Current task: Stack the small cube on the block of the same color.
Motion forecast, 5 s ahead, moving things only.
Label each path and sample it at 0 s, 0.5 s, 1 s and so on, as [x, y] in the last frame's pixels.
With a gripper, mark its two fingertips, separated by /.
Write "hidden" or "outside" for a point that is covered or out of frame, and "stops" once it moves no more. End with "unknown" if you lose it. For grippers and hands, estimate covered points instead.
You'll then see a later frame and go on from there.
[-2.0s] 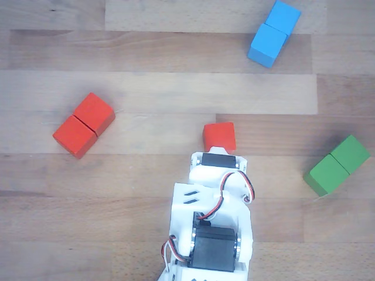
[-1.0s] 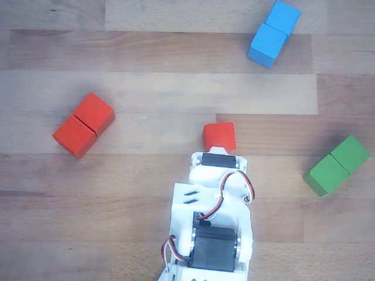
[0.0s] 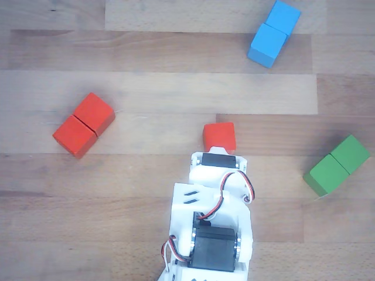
white robot gripper: [217, 149]/[217, 157] [218, 146]/[217, 155] [226, 107]/[225, 118] [230, 98]/[228, 111] [227, 121]/[226, 135] [223, 120]/[224, 149] [220, 114]/[224, 152] [220, 114]/[223, 153] [219, 115]/[222, 153] [219, 117]/[221, 153] [219, 124]/[221, 153]

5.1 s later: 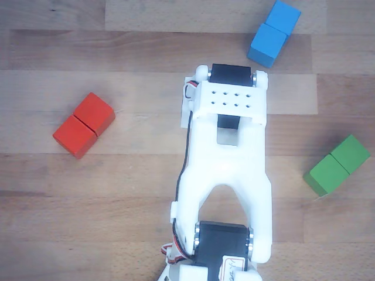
white robot gripper: [219, 126]/[221, 153] [226, 127]/[227, 155] [229, 127]/[229, 154] [230, 123]/[230, 151] [204, 115]/[207, 144] [132, 103]/[144, 130] [77, 97]/[96, 122] [68, 100]/[88, 124] [70, 100]/[90, 123] [71, 100]/[91, 122] [69, 97]/[91, 122]

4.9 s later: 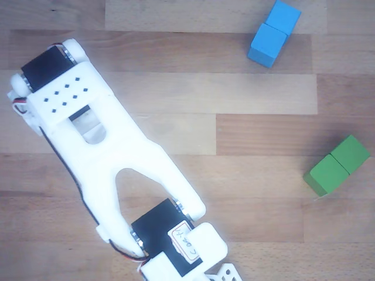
white robot gripper: [70, 98]/[91, 122] [64, 91]/[91, 122] [62, 88]/[90, 121] [93, 75]/[116, 111] [131, 81]/[147, 113] [173, 101]/[181, 124] [215, 120]/[216, 135] [221, 135]/[221, 145] [220, 143]/[219, 152] stops

